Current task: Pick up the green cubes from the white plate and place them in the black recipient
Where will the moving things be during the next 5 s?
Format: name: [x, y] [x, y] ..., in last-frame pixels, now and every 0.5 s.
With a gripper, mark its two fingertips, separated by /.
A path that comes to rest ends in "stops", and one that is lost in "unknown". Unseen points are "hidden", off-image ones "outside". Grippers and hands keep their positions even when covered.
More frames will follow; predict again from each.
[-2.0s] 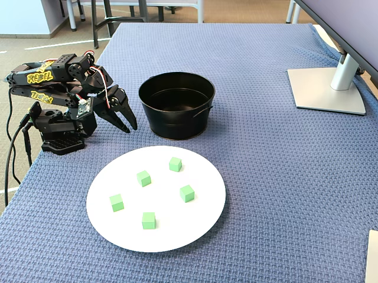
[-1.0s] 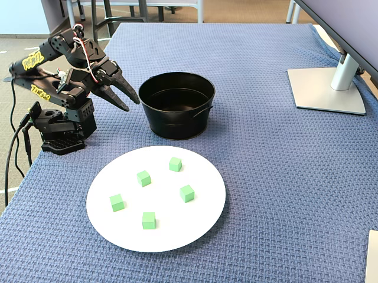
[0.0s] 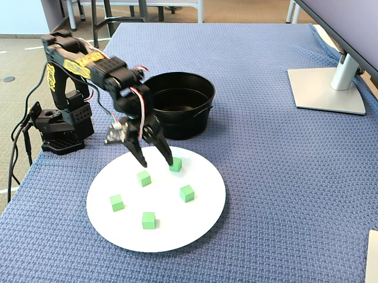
green cube: [175, 165] [175, 165] [175, 165] [175, 165] [173, 157] [169, 102] hidden hidden hidden hidden hidden
gripper: [149, 168]/[165, 167] [164, 158]/[175, 162] [169, 163]/[181, 166] [170, 166]/[182, 169] [172, 165]/[174, 166] [162, 101]/[164, 101] [175, 81]/[177, 80] [170, 88]/[194, 79] [150, 145]/[178, 138] [139, 173]/[165, 163] [137, 176]/[162, 166]

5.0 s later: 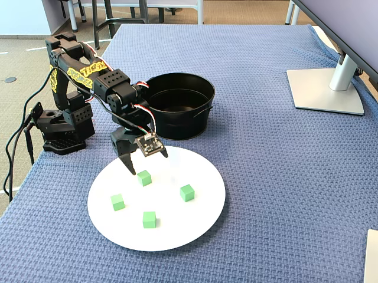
green cube: [144, 179] [144, 179] [144, 179] [144, 176] [157, 119] [171, 84] hidden hidden hidden hidden hidden
gripper: [137, 176]/[162, 166] [136, 182]/[160, 172] [136, 185]/[155, 177] [139, 185]/[141, 184] [148, 123]/[150, 123] [171, 90]/[173, 89] [165, 89]/[187, 78] [155, 131]/[177, 120] [159, 180]/[180, 168] [166, 191]/[187, 178] [175, 199]/[194, 188]

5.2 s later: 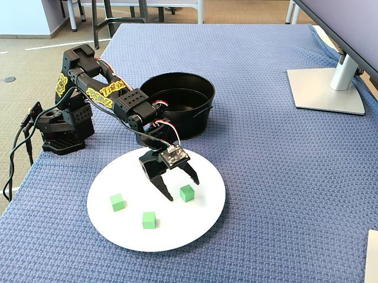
green cube: [187, 193] [187, 193] [187, 193] [186, 187] [180, 146] [171, 89] [175, 111] [172, 110] stops
gripper: [176, 202]/[194, 192] [181, 203]/[198, 193] [185, 199]/[199, 190] [182, 197]/[184, 196] [160, 138]/[162, 137] [172, 90]/[174, 88] [165, 79]/[183, 63] [158, 111]/[182, 94] [127, 176]/[157, 165] [114, 197]/[142, 185] [107, 201]/[135, 191]

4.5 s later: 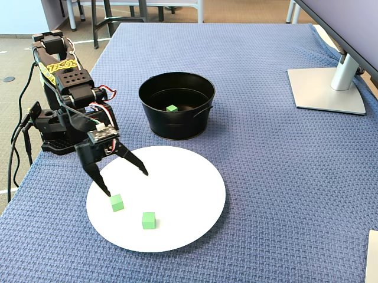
green cube: [117, 203] [117, 203] [117, 203] [117, 203] [113, 204] [122, 167] [148, 102] [168, 74] hidden hidden hidden
gripper: [114, 197]/[142, 185] [107, 201]/[135, 191] [109, 207]/[136, 197] [110, 212]/[136, 202] [111, 211]/[113, 210] [112, 177]/[115, 176] [155, 103]/[157, 102] [170, 83]/[172, 82] [166, 83]/[186, 67] [143, 162]/[175, 146] [136, 203]/[166, 188]

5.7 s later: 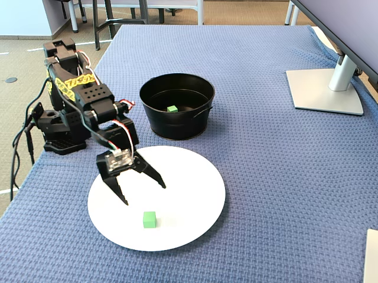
green cube: [149, 221] [149, 221] [149, 221] [149, 221] [149, 221] [149, 221] [148, 222] [154, 212] [173, 161] [182, 110] [172, 87]
gripper: [132, 207]/[160, 197] [117, 219]/[145, 202] [133, 229]/[158, 211] [143, 232]/[162, 213] [150, 228]/[165, 209] [148, 230]/[161, 214] [149, 232]/[153, 227] [152, 230]/[153, 228] [176, 166]/[178, 164] [186, 114]/[188, 113] [175, 86]/[176, 85]

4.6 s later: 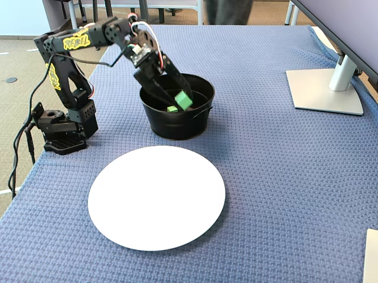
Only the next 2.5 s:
green cube: [184, 100] [169, 83] hidden hidden hidden hidden
gripper: [185, 106]/[187, 104] [171, 88]/[173, 87] [164, 104]/[169, 102] [158, 92]/[168, 85] [136, 101]/[136, 101] [125, 123]/[125, 123]

